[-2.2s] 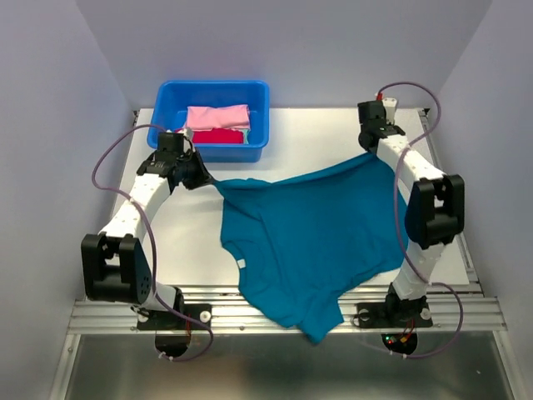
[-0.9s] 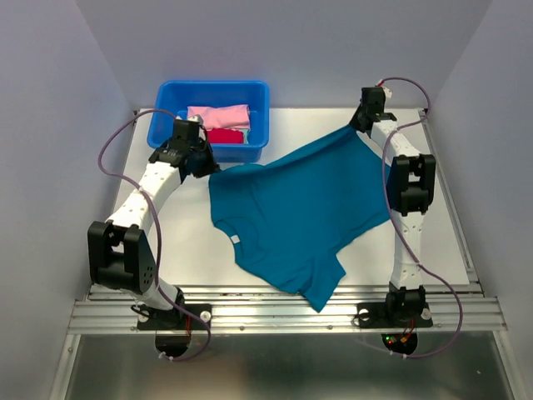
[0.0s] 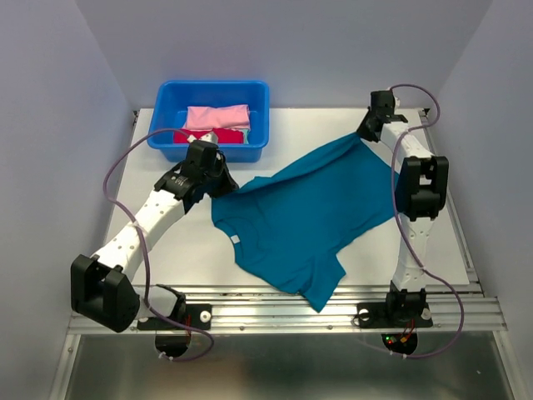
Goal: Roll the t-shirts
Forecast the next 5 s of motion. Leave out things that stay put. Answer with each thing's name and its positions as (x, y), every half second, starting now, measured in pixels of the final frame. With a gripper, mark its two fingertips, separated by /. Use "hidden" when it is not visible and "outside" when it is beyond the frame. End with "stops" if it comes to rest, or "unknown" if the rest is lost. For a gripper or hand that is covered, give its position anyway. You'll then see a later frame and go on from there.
robot's left gripper: (237, 187)/(237, 187) (246, 211)/(246, 211) (244, 212)/(244, 212) (246, 222)/(246, 222) (254, 231)/(254, 231) (256, 234)/(256, 234) (257, 229)/(257, 229) stops
robot's right gripper: (362, 135)/(362, 135) (366, 144)/(366, 144) (373, 144)/(373, 144) (375, 148)/(375, 148) (372, 146)/(383, 153) (370, 145)/(381, 151) (372, 157)/(377, 160) (369, 163)/(374, 166) (372, 164)/(372, 164) (373, 161)/(373, 161) (376, 155)/(376, 155)

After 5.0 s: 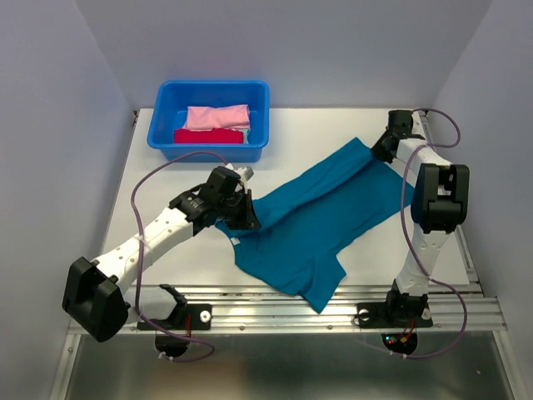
robot's left gripper: (260, 227)/(260, 227) (263, 228)/(263, 228) (271, 234)/(271, 234) (266, 235)/(266, 235) (269, 221)/(269, 221) (271, 241)/(271, 241) (270, 254)/(282, 253) (239, 216)/(255, 213) (219, 221)/(234, 215) (228, 220)/(228, 220) (223, 216)/(223, 216)
robot's right gripper: (376, 155)/(376, 155) (376, 155)/(376, 155) (376, 155)/(376, 155) (376, 156)/(376, 156) (376, 154)/(376, 154) (375, 155)/(375, 155) (373, 157)/(375, 159) (375, 145)/(381, 149) (362, 150)/(366, 153) (360, 152)/(365, 155) (366, 148)/(369, 151)

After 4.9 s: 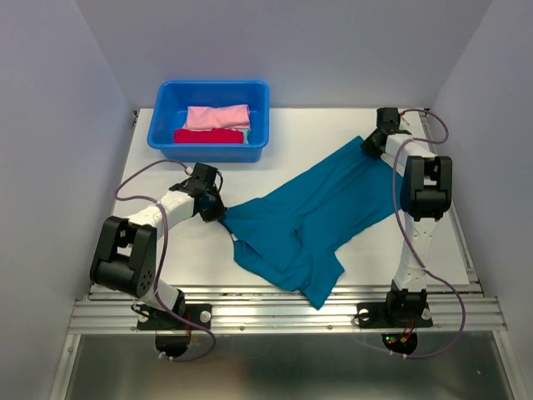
teal t-shirt: (316, 221) (318, 209) (317, 206) (316, 205) (316, 205) (309, 208) (301, 214) (302, 214) (304, 212) (306, 203) (306, 198)
robot's left gripper: (223, 217)/(223, 217) (225, 213)/(225, 213) (221, 202)/(228, 199) (203, 196)/(220, 189) (240, 212)/(255, 209) (248, 220)/(261, 216) (226, 213)/(238, 207) (221, 207)/(236, 201) (237, 230)/(252, 228) (232, 221)/(245, 216) (228, 204)/(240, 200)
robot's right gripper: (365, 149)/(369, 153) (368, 142)/(371, 146) (368, 136)/(374, 144) (362, 140)/(376, 150) (334, 183)/(351, 190) (357, 187)/(373, 197) (354, 205)/(370, 219) (357, 189)/(376, 202) (360, 191)/(381, 204) (358, 179)/(377, 191) (360, 170)/(379, 183)

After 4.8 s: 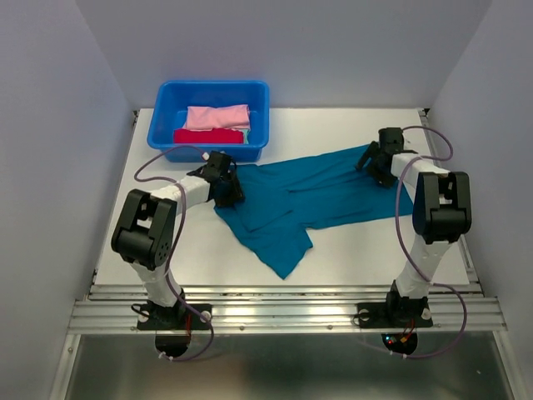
robot's left gripper: (232, 204)/(243, 199) (244, 200)/(259, 197) (263, 261)/(281, 262) (266, 271)/(284, 271) (267, 271)/(284, 269) (275, 267)/(275, 267) (272, 258)/(272, 258) (274, 259)/(274, 259) stops
robot's right gripper: (360, 170)/(379, 183) (371, 165)/(392, 180) (370, 183)/(392, 198) (369, 183)/(391, 198) (366, 185)/(387, 200) (372, 201)/(390, 219) (391, 212)/(404, 232) (393, 207)/(398, 215) (395, 218)/(395, 218) (394, 210)/(399, 219) (397, 214)/(397, 214)

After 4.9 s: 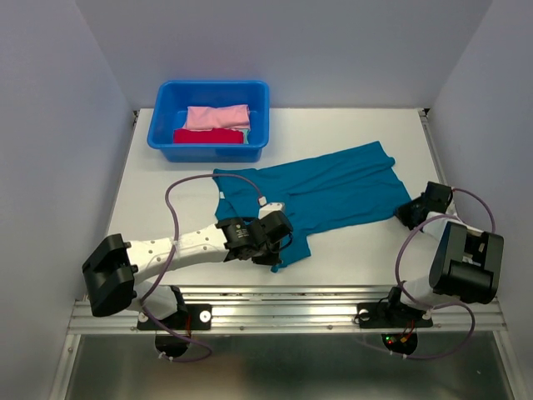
robot's left gripper: (277, 261)/(277, 261) (278, 264)/(278, 264) (276, 258)/(276, 258) (259, 226)/(259, 226) (263, 237)/(263, 237) (255, 243)/(255, 243) (250, 251)/(250, 251) (252, 242)/(252, 242) (249, 223)/(249, 223) (249, 228)/(249, 228) (247, 253)/(247, 253)
robot's right gripper: (396, 213)/(396, 213) (400, 219)/(400, 219) (402, 219)/(402, 219) (407, 199)/(407, 199) (402, 209)/(405, 214) (402, 224)/(410, 235) (406, 230)/(407, 231) (411, 222)/(411, 222) (414, 205)/(414, 205) (413, 205)/(413, 205) (410, 231)/(410, 231)

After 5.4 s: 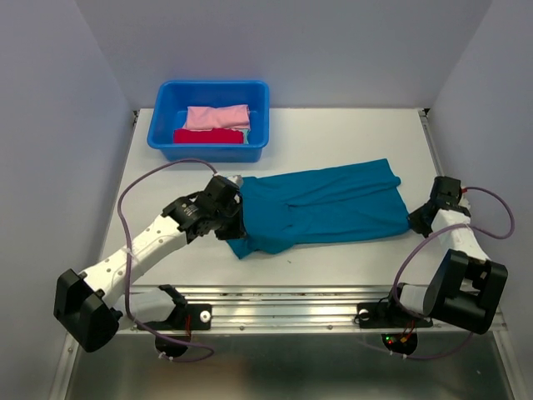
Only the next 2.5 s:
robot's left gripper: (247, 236)/(247, 236) (243, 210)/(243, 210) (239, 202)/(239, 202) (236, 200)/(237, 199) (222, 198)/(237, 193) (230, 222)/(242, 218)
robot's right gripper: (412, 226)/(412, 226) (413, 211)/(413, 211) (408, 199)/(408, 199) (400, 187)/(405, 197) (381, 174)/(392, 182) (324, 188)/(337, 190)

